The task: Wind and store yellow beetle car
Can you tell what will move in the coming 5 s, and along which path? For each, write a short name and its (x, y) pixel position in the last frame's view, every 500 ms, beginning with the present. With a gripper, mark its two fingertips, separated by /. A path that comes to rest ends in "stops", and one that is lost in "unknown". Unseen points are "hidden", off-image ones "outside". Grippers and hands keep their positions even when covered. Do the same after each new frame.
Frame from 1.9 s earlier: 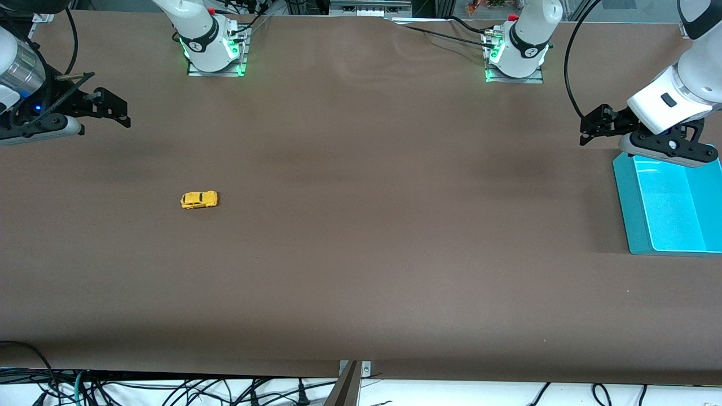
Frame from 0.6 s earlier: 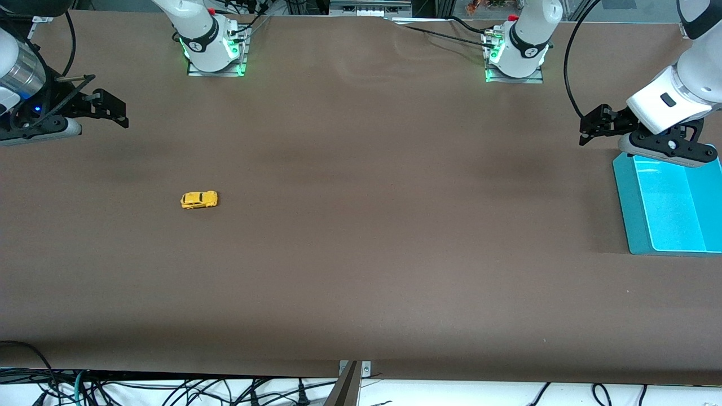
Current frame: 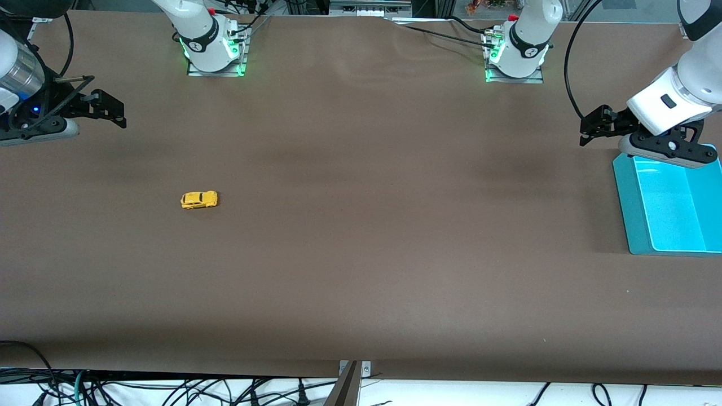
robot's right gripper: (79, 130)/(122, 124) (79, 130)/(122, 124) (80, 131)/(123, 124) (82, 131)/(124, 125) (83, 132)/(125, 126) (86, 134)/(128, 127) (107, 153)/(146, 144) (153, 179)/(180, 157) (187, 196)/(195, 167) (195, 209)/(196, 181) (196, 209)/(197, 186)

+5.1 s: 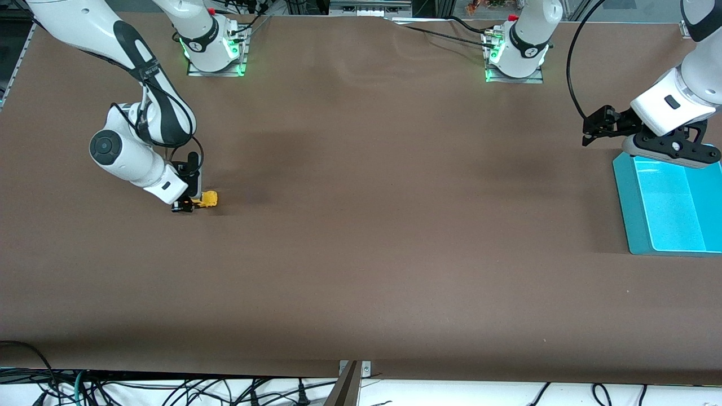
yellow beetle toy car: (200, 200) (202, 200) (206, 201) (211, 202) (182, 203) (158, 204) (191, 205) (232, 206) (363, 212) (492, 218) (572, 220)
robot's right gripper: (197, 207)/(197, 188) (201, 204)/(201, 193) (217, 205)/(217, 193) (211, 206)/(211, 195) (175, 209)/(175, 198) (151, 208)/(152, 197) (155, 210)/(157, 192) (150, 220)/(152, 189) (90, 197)/(107, 162) (71, 163)/(107, 134) (72, 144)/(116, 132)

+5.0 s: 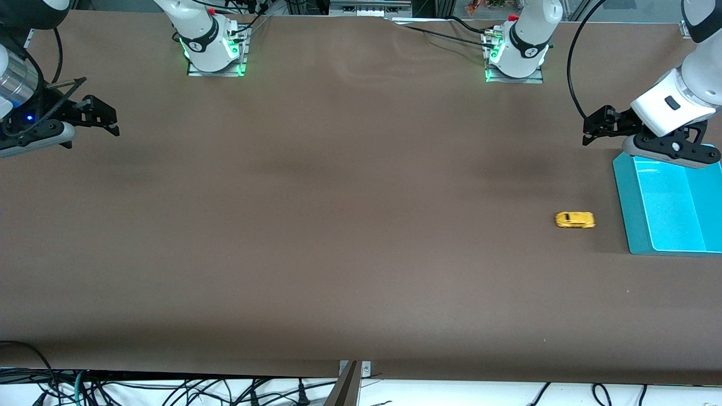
yellow beetle toy car: (574, 220) (605, 220) (606, 220) (606, 220) (606, 220) (606, 220) (606, 220) (605, 219) (604, 216) (598, 208) (631, 191)
robot's left gripper: (586, 141)/(629, 151) (585, 147)/(627, 156) (590, 149)/(627, 166) (605, 152)/(633, 177) (609, 172)/(627, 200) (611, 194)/(620, 224) (605, 203)/(611, 231) (606, 207)/(612, 231) (607, 213)/(609, 226) (592, 204)/(593, 218) (642, 179)/(644, 196)
robot's right gripper: (72, 144)/(116, 132) (84, 136)/(125, 128) (84, 135)/(125, 127) (77, 135)/(119, 128) (72, 135)/(115, 128) (78, 134)/(121, 127) (88, 130)/(132, 126) (97, 128)/(139, 124) (99, 128)/(141, 123) (90, 128)/(131, 125) (75, 132)/(116, 131)

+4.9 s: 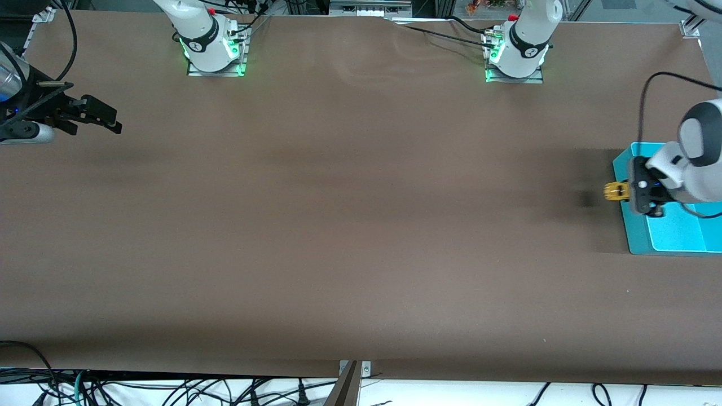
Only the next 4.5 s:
yellow beetle toy car: (623, 192) (684, 184) (668, 199) (662, 199) stops
robot's left gripper: (630, 183)/(631, 199) (692, 175)/(694, 191) (676, 194)/(676, 208) (677, 188)/(679, 217) (696, 172)/(710, 204) (647, 168)/(681, 194) (592, 166)/(633, 177) (584, 154)/(626, 159) (583, 151)/(626, 155) (588, 153)/(631, 154)

